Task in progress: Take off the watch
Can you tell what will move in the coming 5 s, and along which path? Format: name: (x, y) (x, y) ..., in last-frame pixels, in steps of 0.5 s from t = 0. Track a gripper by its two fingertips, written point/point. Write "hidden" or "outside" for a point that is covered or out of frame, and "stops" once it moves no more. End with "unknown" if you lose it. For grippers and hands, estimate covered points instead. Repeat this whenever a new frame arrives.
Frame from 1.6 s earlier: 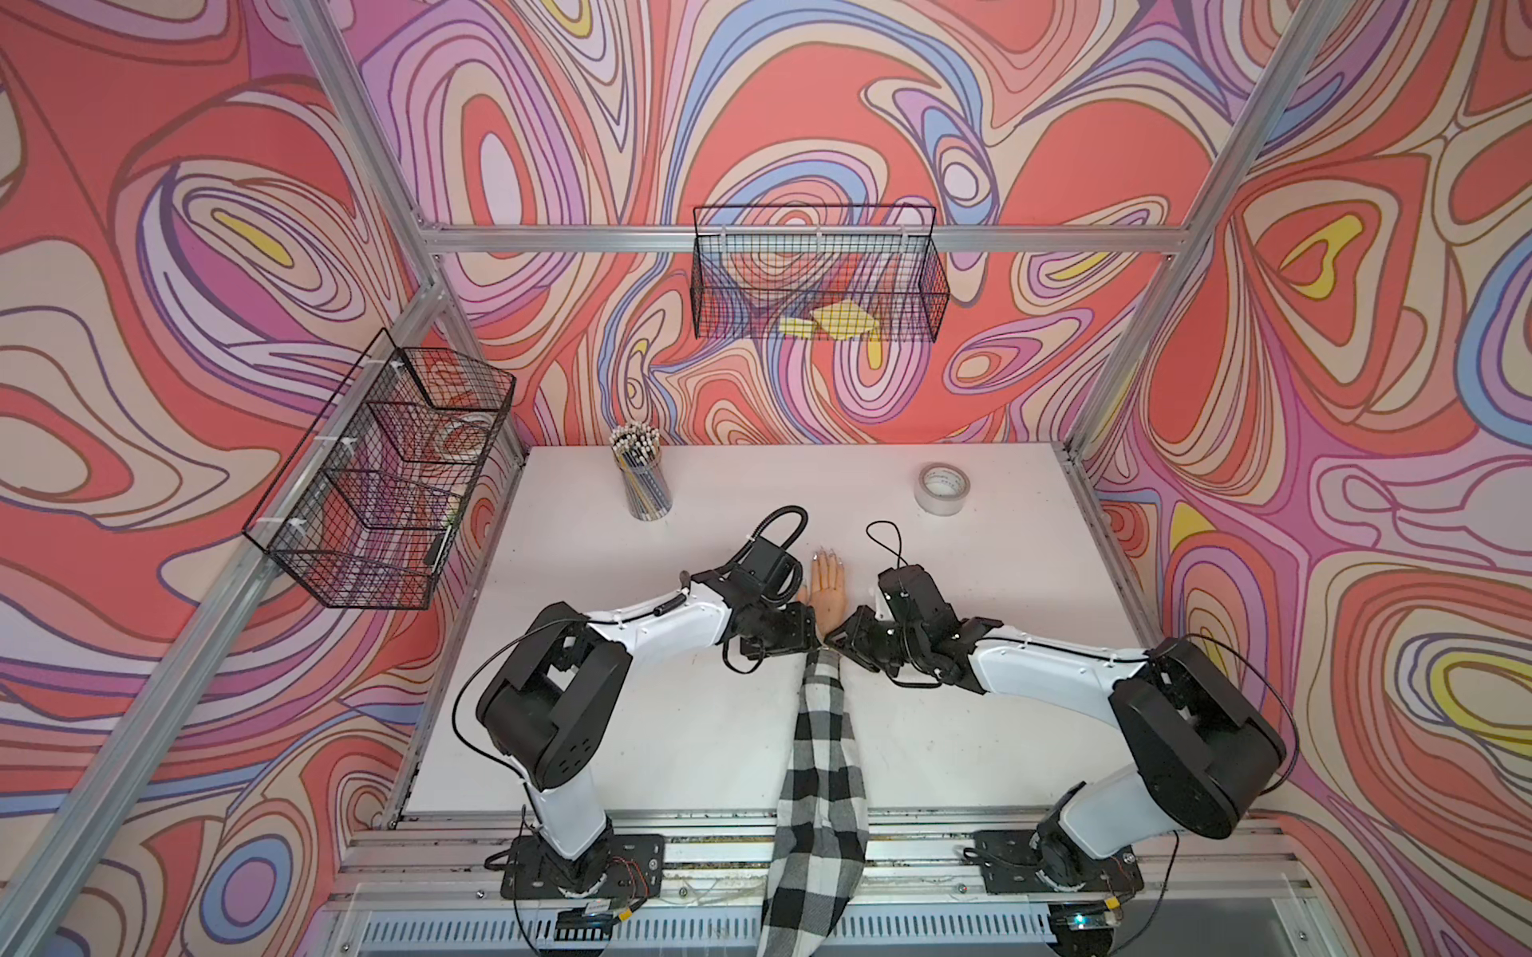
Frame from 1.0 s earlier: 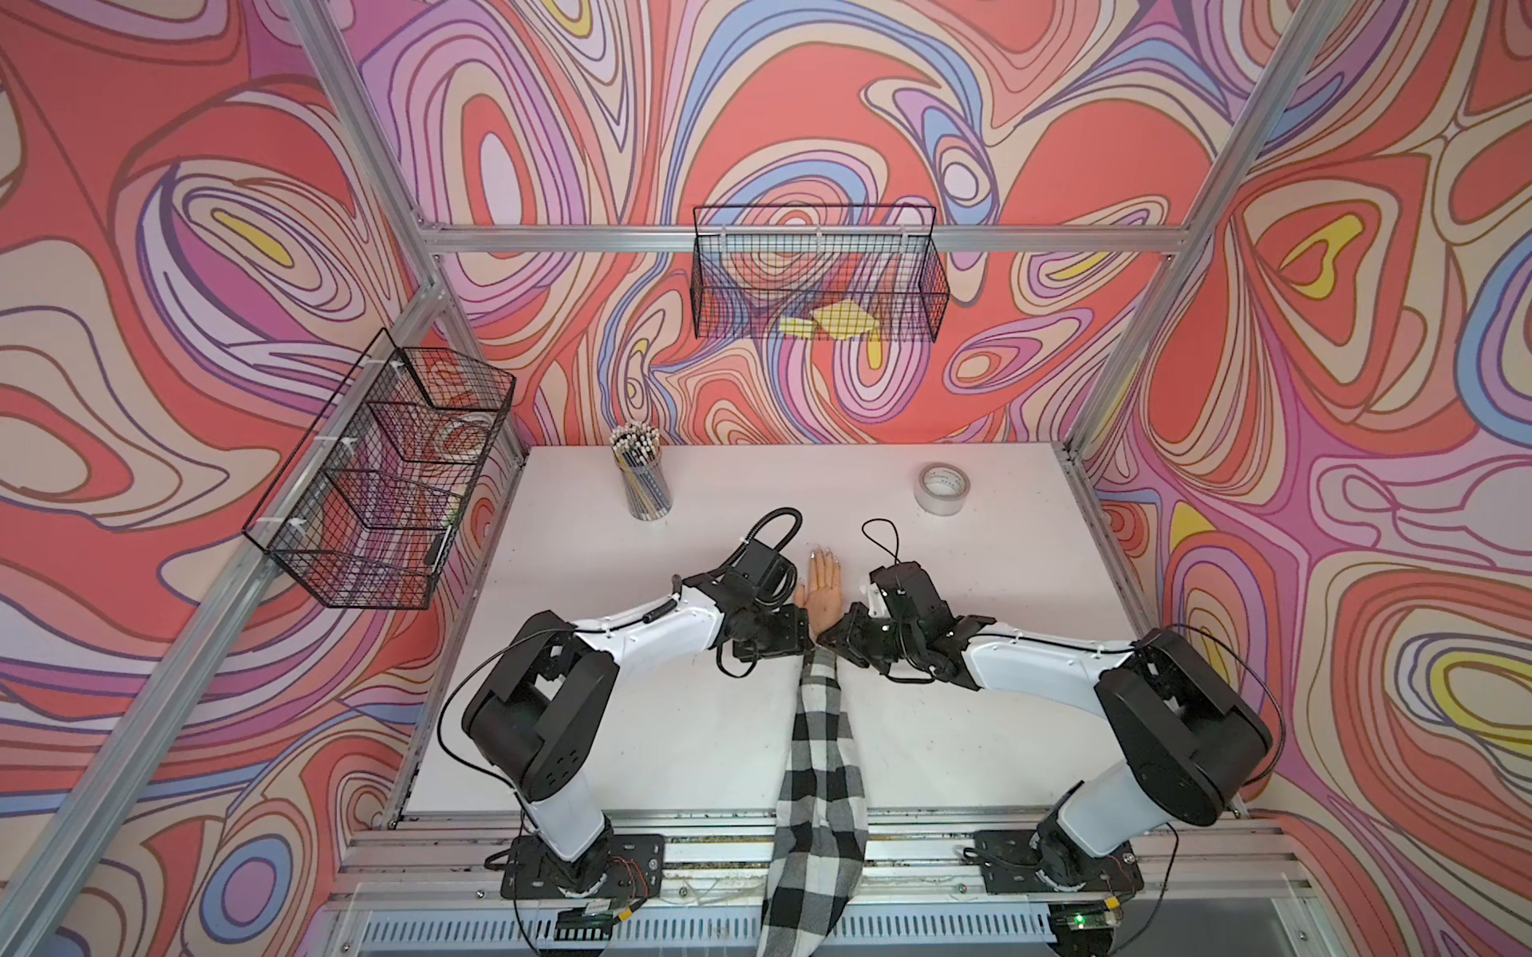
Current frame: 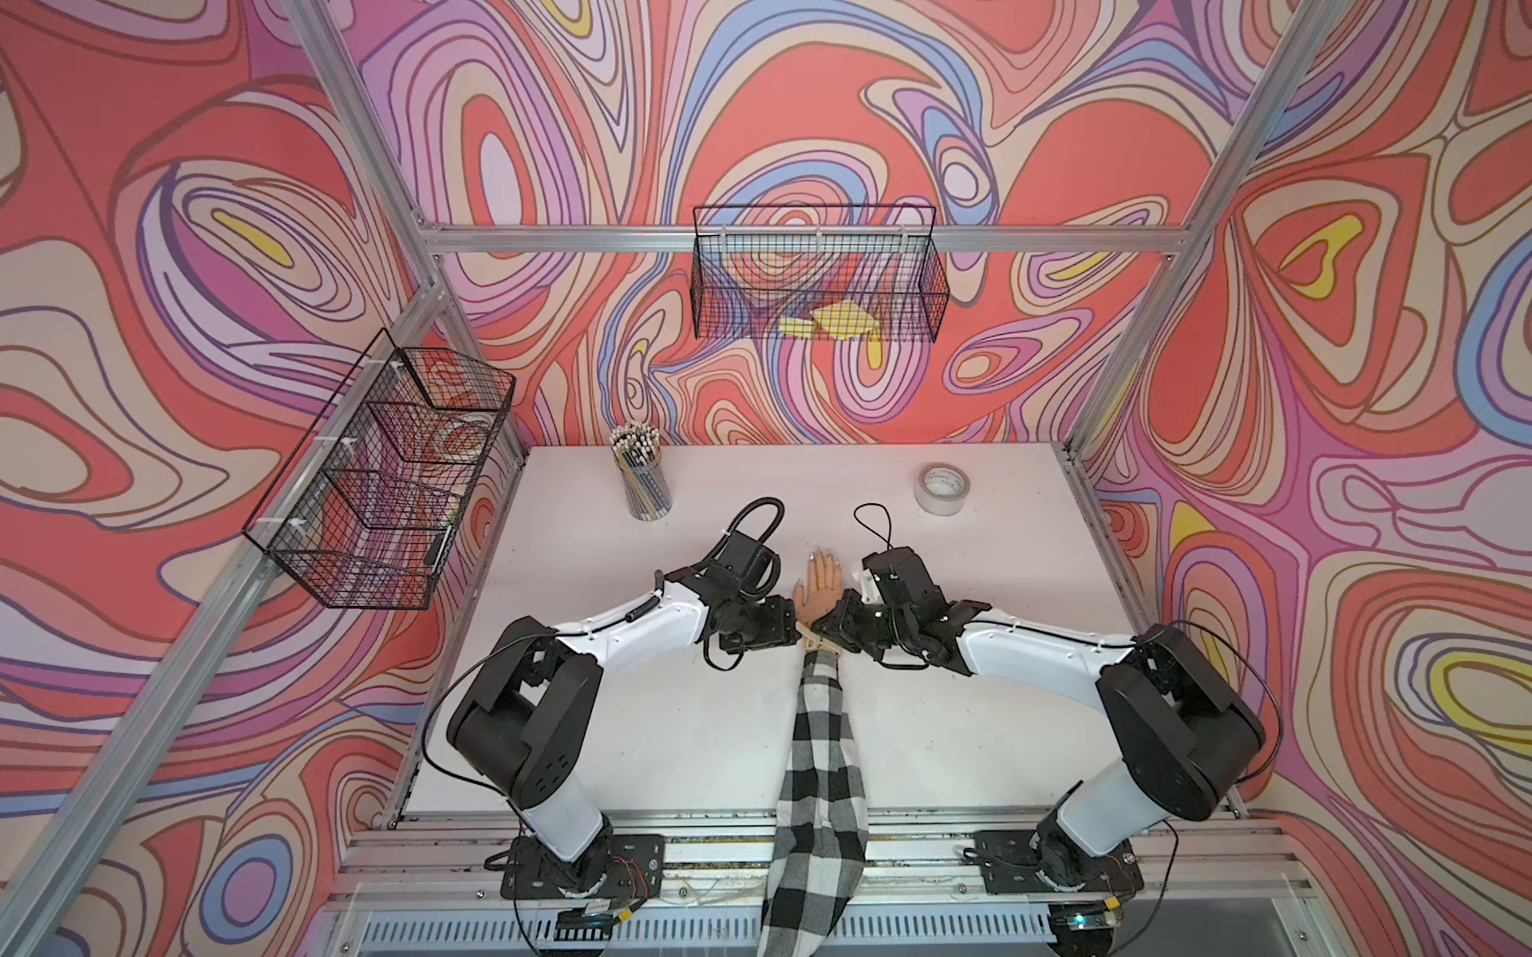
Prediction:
beige wristwatch: (816, 639) (816, 639) (816, 639) (814, 641) (814, 643) (813, 644) (811, 643) (809, 639) (788, 615) (783, 591) (845, 522)
robot's left gripper: (764, 640)/(801, 634) (763, 640)/(800, 634) (763, 642)/(800, 636) (763, 646)/(799, 639) (763, 647)/(799, 640) (760, 646)/(796, 640) (754, 646)/(790, 639) (753, 648)/(789, 640) (730, 627)/(767, 616) (717, 629)/(757, 616) (708, 631)/(759, 615)
robot's right gripper: (814, 627)/(814, 627) (822, 625)/(833, 633) (818, 631)/(826, 636) (818, 635)/(820, 636) (813, 639)/(816, 641) (808, 636)/(809, 637) (801, 632)/(802, 633) (800, 630)/(801, 630) (783, 597)/(783, 598) (782, 563)/(783, 564) (846, 500)/(847, 501)

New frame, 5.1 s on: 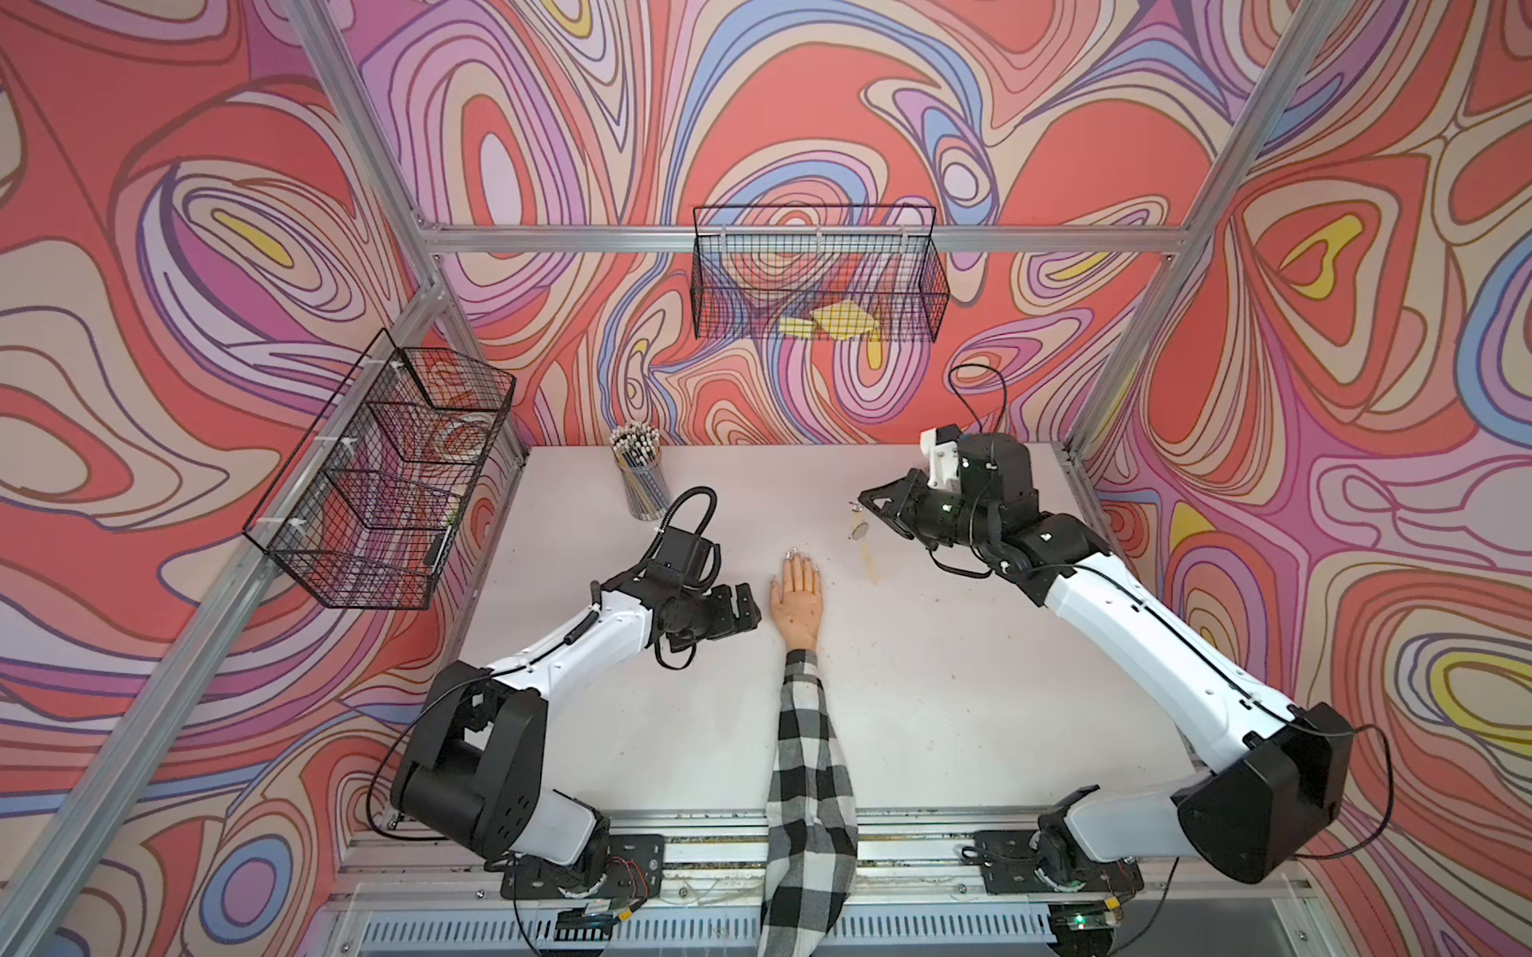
beige wristwatch: (862, 534) (846, 513) (831, 493) (892, 599) (912, 636) (922, 657) stops
robot's left gripper: (707, 632)/(759, 616) (705, 643)/(757, 626) (707, 643)/(758, 626) (710, 643)/(761, 625) (712, 643)/(762, 624) (713, 643)/(763, 624) (681, 599)/(736, 583) (613, 585)/(676, 577) (571, 593)/(632, 583) (576, 570)/(638, 567) (601, 600)/(657, 602)
robot's right gripper: (862, 497)/(863, 498) (877, 506)/(878, 507) (845, 474)/(846, 475) (901, 594)/(902, 594) (943, 647)/(944, 648) (964, 672)/(1010, 721) (960, 570)/(1012, 605) (953, 546)/(1014, 558) (1018, 567)/(1077, 588) (991, 557)/(1047, 570) (980, 550)/(1035, 559)

